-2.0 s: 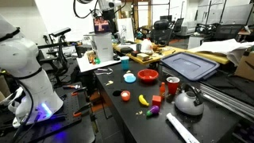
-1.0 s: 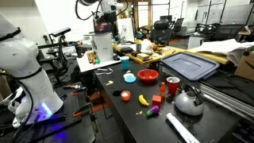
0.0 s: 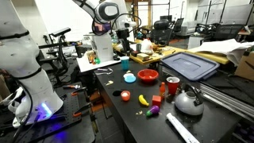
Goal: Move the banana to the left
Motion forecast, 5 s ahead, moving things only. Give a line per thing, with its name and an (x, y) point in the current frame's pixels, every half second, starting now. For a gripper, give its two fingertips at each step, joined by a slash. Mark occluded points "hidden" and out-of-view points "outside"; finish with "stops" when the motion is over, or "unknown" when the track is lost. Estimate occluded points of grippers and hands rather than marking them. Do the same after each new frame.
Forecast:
gripper: (129, 55)/(126, 53) (131, 65)/(130, 62) (131, 78)/(133, 74) (132, 85)/(136, 80) (133, 90)/(140, 85) (135, 97)/(144, 92) (136, 95)/(144, 90) (134, 95)/(143, 91) (133, 96)/(142, 92) (133, 97)/(142, 92) (132, 99)/(142, 95)

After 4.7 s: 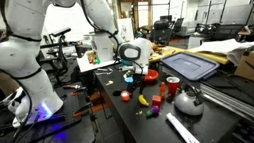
yellow toy banana: (143, 101) (144, 102) (144, 102) (144, 102) (144, 102) (144, 102) (144, 102) (142, 103) (146, 100) (147, 93) (143, 87)
gripper: (131, 98)/(140, 94) (136, 101)/(146, 97) (141, 108)/(153, 104) (142, 105)/(154, 101) (141, 106)/(152, 102) (139, 106)/(149, 102) (135, 105)/(144, 100) (136, 104)/(140, 103) (141, 103)/(143, 101) (144, 95)/(147, 93) (141, 89)/(143, 87)

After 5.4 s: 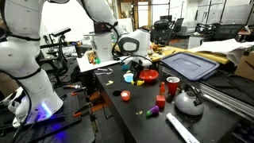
yellow toy banana: (138, 83) (126, 78) (121, 77) (120, 74) (119, 71) (117, 68) (113, 67) (110, 67) (109, 65) stops
gripper: (136, 85)/(137, 83) (125, 81)/(126, 79) (120, 79)/(120, 77) (120, 79)/(120, 77) (119, 76)/(119, 74) (117, 69)/(116, 68) (114, 68)/(113, 66) (112, 69)/(111, 67) (110, 67)/(109, 65) (108, 64)/(107, 62) (107, 63)/(106, 62)

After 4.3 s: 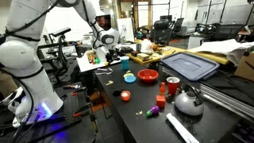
gripper: (109, 65)/(108, 63) (107, 63)/(105, 61) (108, 65)/(107, 64) (110, 67)/(109, 66) (111, 67)/(109, 65) (113, 65)/(109, 62) (114, 64)/(110, 61) (116, 62)/(112, 60) (121, 61)/(116, 58) (127, 59)/(122, 56) (131, 60)/(126, 56)

